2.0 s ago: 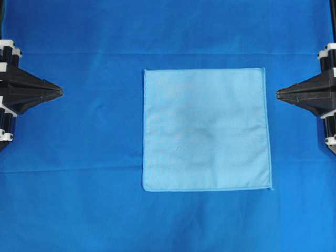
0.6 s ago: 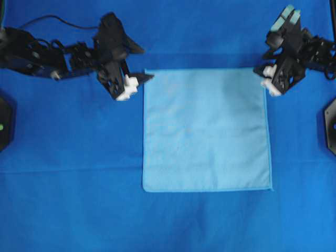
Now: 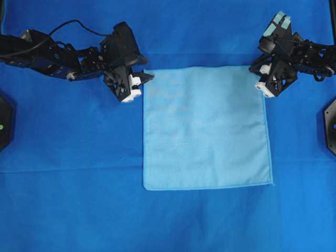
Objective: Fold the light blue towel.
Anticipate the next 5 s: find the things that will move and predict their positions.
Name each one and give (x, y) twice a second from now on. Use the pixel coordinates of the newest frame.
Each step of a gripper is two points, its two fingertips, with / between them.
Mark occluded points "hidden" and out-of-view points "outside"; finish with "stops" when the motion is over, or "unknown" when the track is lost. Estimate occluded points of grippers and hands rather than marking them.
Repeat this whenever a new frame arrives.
light blue towel: (206, 128) (206, 125) (206, 124) (205, 130) (205, 142) (206, 151) stops
robot's left gripper: (147, 62)/(152, 79) (150, 70)/(151, 75) (151, 60)/(152, 65) (150, 91)/(150, 96) (150, 142)/(149, 147) (152, 165)/(150, 170) (153, 164)/(150, 173) (157, 152)/(149, 175) (159, 115)/(155, 139) (156, 111)/(152, 134) (151, 112)/(150, 126)
robot's right gripper: (252, 73)/(259, 62) (255, 70)/(260, 63) (261, 62)/(266, 54) (258, 93)/(262, 85) (260, 140)/(263, 132) (263, 162)/(265, 153) (257, 164)/(259, 155) (257, 172)/(262, 144) (261, 131)/(272, 105) (257, 129)/(268, 104) (256, 127)/(266, 104)

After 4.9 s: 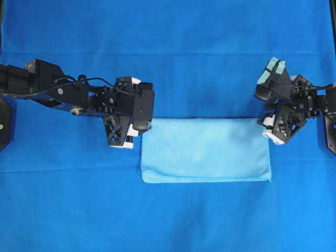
light blue towel: (206, 150) (206, 148) (204, 133) (206, 114) (205, 106) (200, 95) (199, 94) (235, 96) (226, 103) (200, 107) (197, 107)
robot's left gripper: (151, 109)/(150, 127) (149, 120)/(148, 125) (144, 112)/(143, 117) (143, 105)/(142, 111) (148, 130)/(147, 136) (177, 153)/(175, 159) (188, 156)/(187, 162) (243, 162)/(241, 169) (222, 162)/(220, 167) (177, 157)/(176, 163) (179, 153)/(177, 165)
robot's right gripper: (255, 128)/(267, 104) (258, 120)/(262, 111) (262, 108)/(267, 99) (275, 97)/(279, 88) (263, 65)/(269, 56) (220, 25)/(226, 16) (199, 16)/(206, 7) (239, 22)/(246, 13) (225, 33)/(231, 24) (184, 37)/(189, 28) (179, 40)/(184, 30)

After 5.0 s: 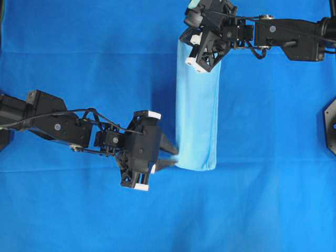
light blue towel: (197, 107) (191, 107) (186, 108) (186, 108) (186, 108) (186, 108) (186, 107) (186, 105) (186, 104) (187, 94) (187, 99)
robot's left gripper: (179, 153)/(177, 165) (176, 141)/(169, 176) (152, 113)/(146, 151) (106, 80)/(104, 118) (105, 82)/(104, 119) (145, 53)/(151, 84) (162, 38)/(172, 64) (166, 39)/(172, 55) (167, 47)/(169, 51) (165, 33)/(167, 38) (164, 45)/(165, 50)
robot's right gripper: (179, 40)/(184, 30) (178, 54)/(191, 26) (215, 85)/(224, 52) (251, 94)/(259, 60) (251, 97)/(258, 63) (233, 64)/(248, 37) (214, 57)/(228, 33) (210, 59)/(222, 39) (213, 53)/(218, 45) (215, 37)/(220, 28) (216, 43)/(221, 34)

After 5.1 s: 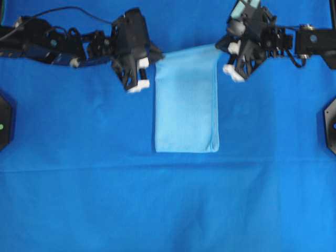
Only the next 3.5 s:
light blue towel: (187, 101) (187, 110) (187, 119) (187, 122) stops
robot's left gripper: (163, 54)/(164, 59) (158, 107)/(158, 113) (157, 134)/(156, 139) (161, 136)/(160, 144) (164, 127)/(160, 153) (139, 117)/(135, 145) (82, 100)/(76, 133) (50, 93)/(46, 124)
robot's right gripper: (217, 50)/(222, 41) (221, 102)/(224, 92) (222, 129)/(225, 119) (216, 136)/(219, 126) (209, 149)/(214, 120) (234, 135)/(240, 101) (282, 113)/(286, 76) (290, 112)/(295, 78)

